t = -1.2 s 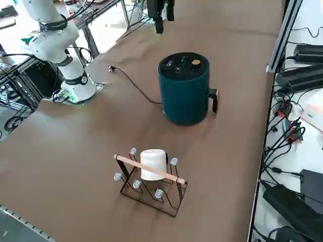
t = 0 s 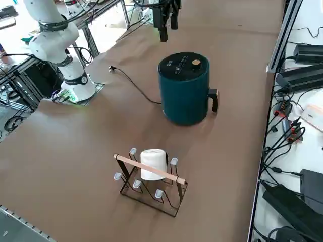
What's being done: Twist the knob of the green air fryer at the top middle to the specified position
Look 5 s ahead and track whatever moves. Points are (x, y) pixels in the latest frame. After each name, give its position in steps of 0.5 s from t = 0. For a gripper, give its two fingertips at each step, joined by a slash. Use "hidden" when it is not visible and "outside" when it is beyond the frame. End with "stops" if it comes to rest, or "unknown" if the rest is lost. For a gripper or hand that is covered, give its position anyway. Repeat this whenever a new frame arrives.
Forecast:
gripper: (164, 43)/(175, 30) (181, 53)/(189, 41) (191, 62)/(198, 50) (193, 68)/(199, 55) (193, 68)/(199, 57) (194, 69)/(199, 58) (194, 69)/(199, 59) (194, 69)/(198, 61) (195, 68)/(197, 63) (195, 69)/(196, 63) (196, 69)/(195, 63)

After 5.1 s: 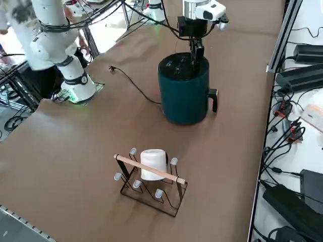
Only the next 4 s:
gripper: (196, 69)/(194, 63) (198, 69)/(194, 64) (200, 69)/(194, 65) (203, 74)/(192, 64) (202, 71)/(194, 60) (194, 54)/(194, 43) (181, 41)/(189, 30) (168, 34)/(180, 21) (159, 31)/(173, 19)

